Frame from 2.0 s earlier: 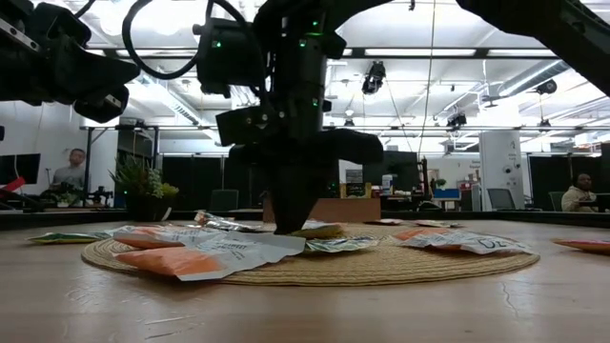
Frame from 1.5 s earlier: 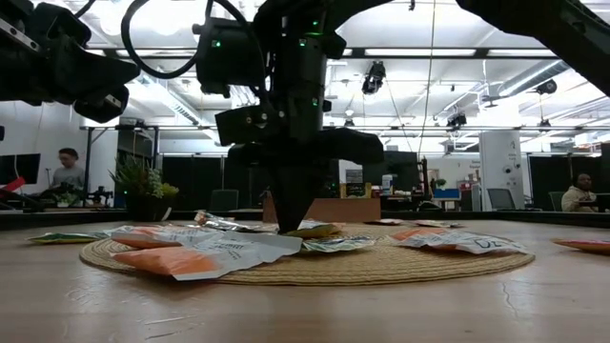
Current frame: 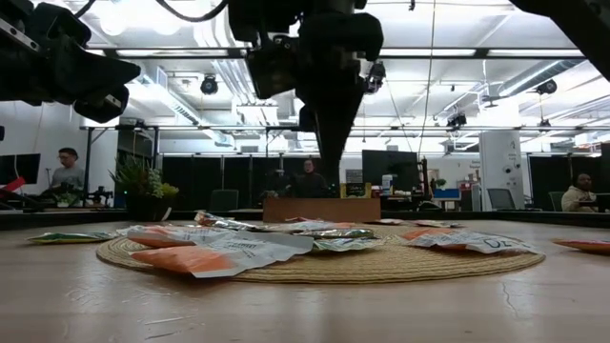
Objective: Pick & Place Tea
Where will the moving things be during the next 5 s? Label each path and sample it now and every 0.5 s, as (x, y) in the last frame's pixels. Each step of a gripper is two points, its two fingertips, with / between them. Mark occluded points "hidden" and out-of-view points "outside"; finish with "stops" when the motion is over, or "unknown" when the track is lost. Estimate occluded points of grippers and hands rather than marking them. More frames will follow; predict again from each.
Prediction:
yellow-green tea packet: (335, 233) (335, 233) (335, 233) (335, 233) (335, 233) (335, 233) (332, 232) (329, 231) (332, 224) (322, 159) (329, 148)
robot's right gripper: (333, 166)/(332, 169) (338, 186)/(339, 197) (367, 209)/(368, 215) (342, 211)/(349, 217) (338, 201)/(340, 211) (351, 215)/(351, 221) (354, 221)/(354, 224) (361, 242)/(359, 242) (354, 234)/(354, 234) (333, 151)/(333, 151) (340, 154)/(341, 154)

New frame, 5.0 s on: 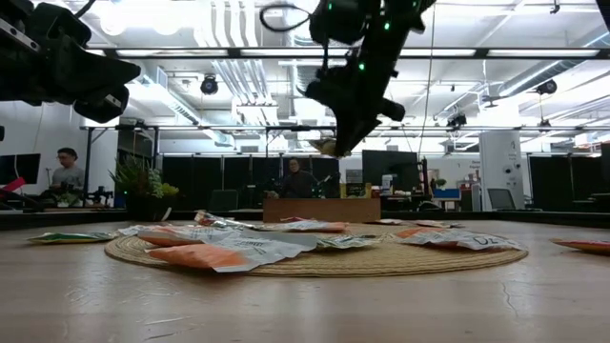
yellow-green tea packet: (329, 148) (349, 149) (354, 150) (350, 158) (352, 167) (355, 175) (357, 182) stops
robot's right gripper: (340, 154)/(341, 154) (357, 155)/(358, 155) (359, 155)/(361, 156) (350, 164)/(351, 165) (352, 177)/(354, 178) (356, 190)/(357, 190) (358, 189)/(359, 189) (357, 186)/(359, 186) (354, 188)/(366, 190) (356, 187)/(370, 189) (358, 188)/(371, 189)

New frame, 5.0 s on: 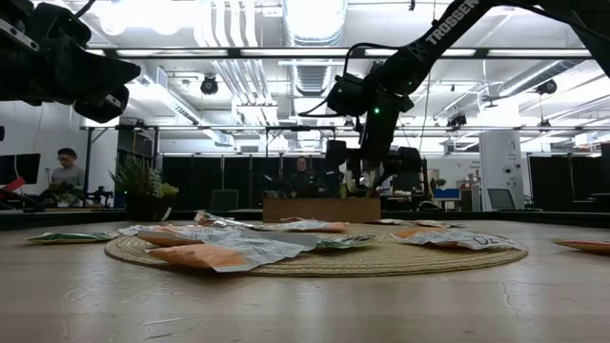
yellow-green tea packet: (360, 184) (357, 190) (357, 197) (357, 198) (357, 198) (357, 198) (357, 198) (357, 198) (357, 198) (357, 198) hidden
orange and white tea packet: (232, 252) (232, 252) (232, 252) (232, 252) (232, 252) (232, 252) (232, 252) (232, 252) (232, 252) (234, 251) (249, 251)
robot's right gripper: (358, 188)/(371, 189) (351, 187)/(366, 188) (349, 188)/(369, 190) (335, 171)/(353, 173) (304, 166)/(317, 169) (289, 139)/(298, 148) (275, 105)/(291, 129) (294, 84)/(312, 120) (327, 129)/(345, 152) (335, 207)/(354, 215) (345, 246)/(359, 244)

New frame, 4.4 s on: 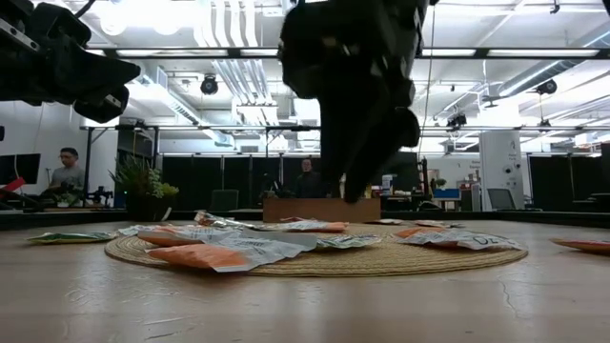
yellow-green tea packet: (347, 241) (355, 241) (364, 242) (366, 241) (364, 240) (363, 240) (361, 240) (353, 240) (342, 239) (333, 235) (327, 218)
round woven placemat: (316, 248) (324, 247) (332, 246) (336, 246) (339, 246) (340, 246) (340, 246) (336, 246) (331, 247) (326, 248) (324, 247)
orange and white tea packet: (232, 252) (246, 251) (260, 250) (265, 250) (264, 250) (263, 251) (263, 251) (251, 251) (237, 251) (224, 251) (220, 250)
robot's right gripper: (329, 186)/(349, 199) (346, 245)/(360, 243) (349, 245)/(366, 244) (357, 244)/(382, 244) (357, 232)/(385, 232) (362, 222)/(398, 223) (356, 230)/(394, 231) (352, 238)/(391, 239) (359, 247)/(377, 248) (369, 251)/(369, 251) (354, 220)/(355, 220)

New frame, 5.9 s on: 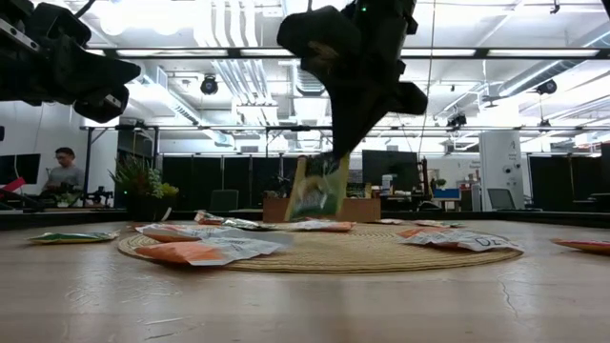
yellow-green tea packet: (317, 188) (327, 159) (337, 138) (344, 146) (350, 158) (354, 170) (355, 179) (355, 185) (356, 189) stops
robot's right gripper: (339, 154)/(339, 154) (350, 128)/(350, 128) (351, 115)/(351, 115) (354, 128)/(354, 128) (359, 143)/(359, 143) (364, 157)/(364, 157) (363, 165)/(363, 165) (362, 176)/(362, 176) (365, 176)/(365, 176) (367, 181)/(367, 178) (365, 171)/(366, 166)

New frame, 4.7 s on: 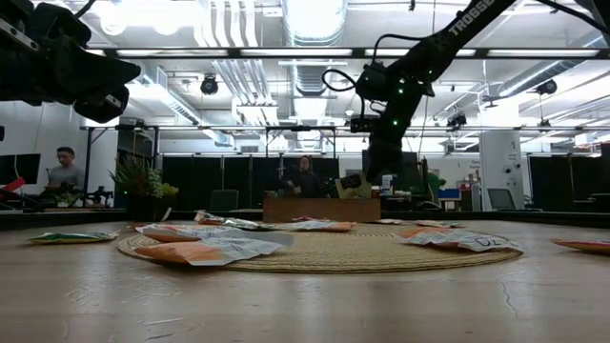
robot's right gripper: (368, 180)/(368, 176) (359, 167)/(360, 162) (352, 162)/(352, 161) (352, 175)/(352, 175) (361, 184)/(361, 184) (357, 175)/(357, 175) (354, 160)/(354, 160) (333, 142)/(333, 142) (315, 125)/(315, 125) (301, 138)/(309, 142) (280, 175)/(293, 179)

